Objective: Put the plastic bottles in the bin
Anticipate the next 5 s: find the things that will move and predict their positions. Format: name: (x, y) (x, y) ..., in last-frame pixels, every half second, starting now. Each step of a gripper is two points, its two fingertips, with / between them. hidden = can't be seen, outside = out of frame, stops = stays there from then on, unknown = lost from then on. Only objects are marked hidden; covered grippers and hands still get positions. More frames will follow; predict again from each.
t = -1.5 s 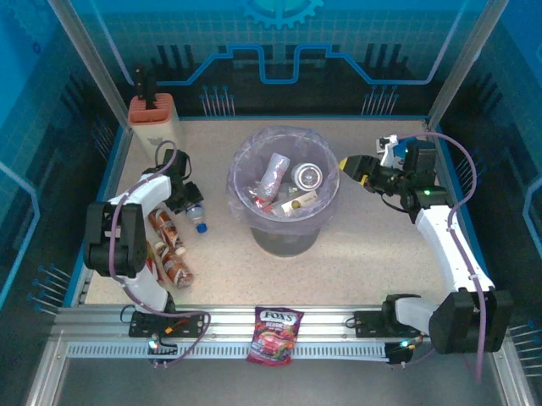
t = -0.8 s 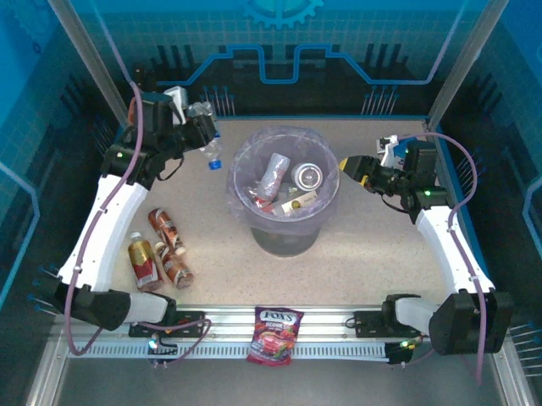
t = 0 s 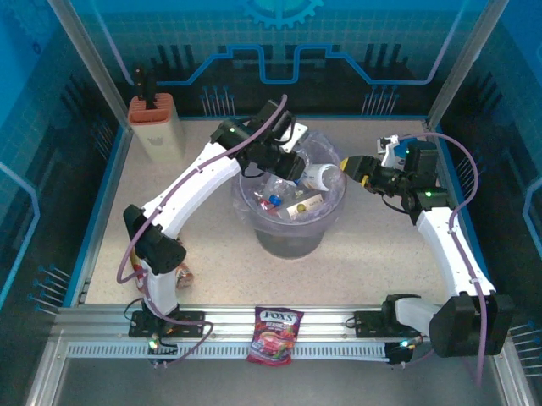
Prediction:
brown coffee bottle: hidden hidden hidden (167, 231) (167, 231) (167, 231) (171, 229) (174, 202) (214, 182) (262, 165) (281, 162)
robot's left gripper: (289, 168)/(298, 173) (293, 168)/(307, 176) (283, 160)/(307, 174) (214, 171)/(240, 172) (158, 224)/(186, 208) (153, 241)/(176, 222) (162, 233)/(175, 222) (166, 221)/(178, 211) (204, 137)/(217, 139) (273, 147)/(284, 154) (276, 160)/(287, 167)
robot's right gripper: (342, 165)/(349, 172) (342, 164)/(352, 171) (350, 163)/(360, 168) (356, 179)/(362, 185) (359, 182)/(359, 191) stops

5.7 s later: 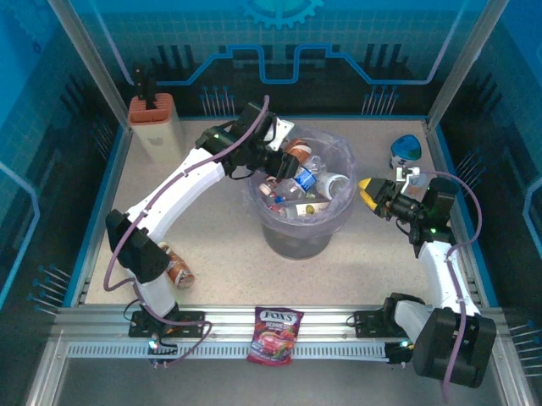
red and gold bottle: hidden hidden (139, 265) (139, 265) (141, 263) (148, 257) (149, 241) (155, 213) (212, 157) (262, 144) (283, 168)
brown coffee bottle: (175, 266) (175, 266) (175, 266) (175, 266) (176, 266) (184, 259) (196, 246) (200, 238) (199, 239) (196, 246) (191, 253)
robot's left gripper: (280, 163)/(294, 169) (274, 152)/(299, 163) (229, 142)/(262, 150) (135, 236)/(165, 218) (126, 267)/(137, 236) (137, 267)/(143, 240) (135, 250)/(140, 233) (132, 219)/(137, 206) (180, 135)/(189, 128) (296, 136)/(306, 139) (281, 155)/(291, 159)
robot's right gripper: (360, 184)/(361, 192) (359, 184)/(361, 192) (359, 182)/(360, 190) (359, 176)/(361, 184) stops

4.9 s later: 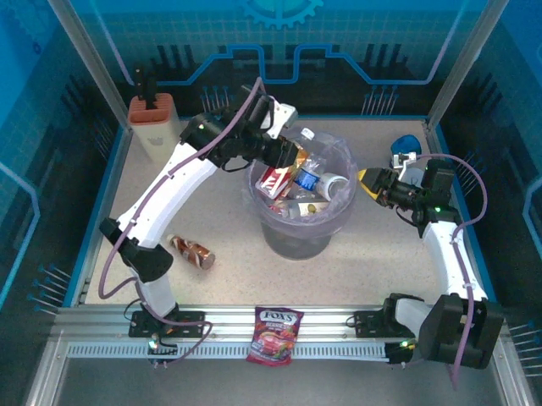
brown coffee bottle: (192, 252) (191, 253) (192, 252) (194, 248) (194, 249) (194, 248) (195, 248) (195, 247) (196, 244) (206, 240) (213, 234)
robot's left gripper: (283, 151)/(293, 156) (280, 157)/(293, 163) (271, 143)/(295, 153) (190, 149)/(222, 148) (176, 241)/(202, 222) (188, 252)/(207, 232) (188, 256)/(206, 236) (187, 256)/(202, 233) (185, 254)/(202, 232) (172, 226)/(189, 209) (182, 240)/(198, 223)
robot's right gripper: (357, 175)/(362, 183) (357, 176)/(361, 183) (357, 176)/(362, 184) (357, 176)/(361, 184) (356, 178)/(362, 187) (357, 182)/(366, 193) (357, 184)/(366, 196) (357, 188)/(366, 199) stops

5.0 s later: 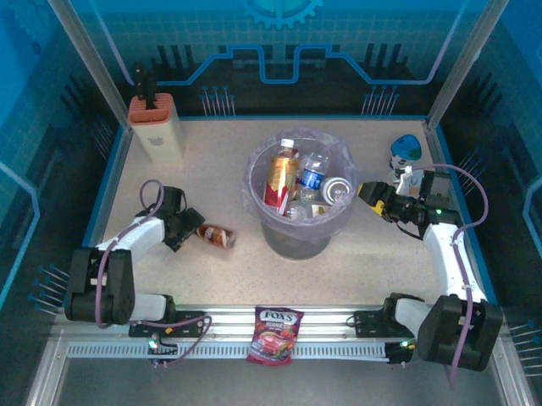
red and gold bottle: (281, 177) (281, 177) (281, 177) (281, 177) (281, 177) (281, 177) (281, 177) (280, 177) (281, 178) (287, 180) (292, 185)
brown coffee bottle: (213, 234) (206, 254) (197, 260) (190, 263) (187, 268) (196, 246) (208, 177) (247, 139) (269, 150) (273, 148) (295, 134)
robot's left gripper: (182, 240)/(198, 223) (184, 238)/(192, 229) (194, 223)/(204, 212) (165, 241)/(192, 222) (176, 272)/(194, 251) (184, 257)/(193, 246) (194, 164)/(206, 156) (259, 125)/(274, 127) (258, 136)/(273, 138) (264, 136)/(278, 138) (303, 126)/(316, 130)

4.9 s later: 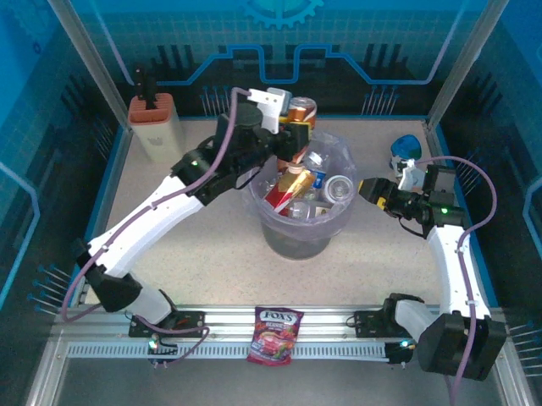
brown coffee bottle: (296, 134) (287, 135) (272, 147) (268, 156) (265, 178) stops
robot's left gripper: (293, 123)/(306, 127) (282, 125)/(295, 129) (260, 134)/(272, 137) (260, 144)/(282, 150) (262, 112)/(275, 113) (272, 155)/(278, 156) (260, 136)/(280, 138) (183, 151)/(217, 150) (167, 198)/(197, 194) (173, 190)/(202, 188) (173, 190)/(202, 188)
robot's right gripper: (358, 187)/(370, 196) (358, 188)/(370, 197) (357, 188)/(370, 197) (356, 188)/(369, 197) (355, 188)/(368, 197) (355, 188)/(367, 197) (359, 184)/(372, 193) (372, 183)/(398, 191) (371, 209)/(399, 215) (367, 196)/(394, 201) (354, 190)/(383, 189)

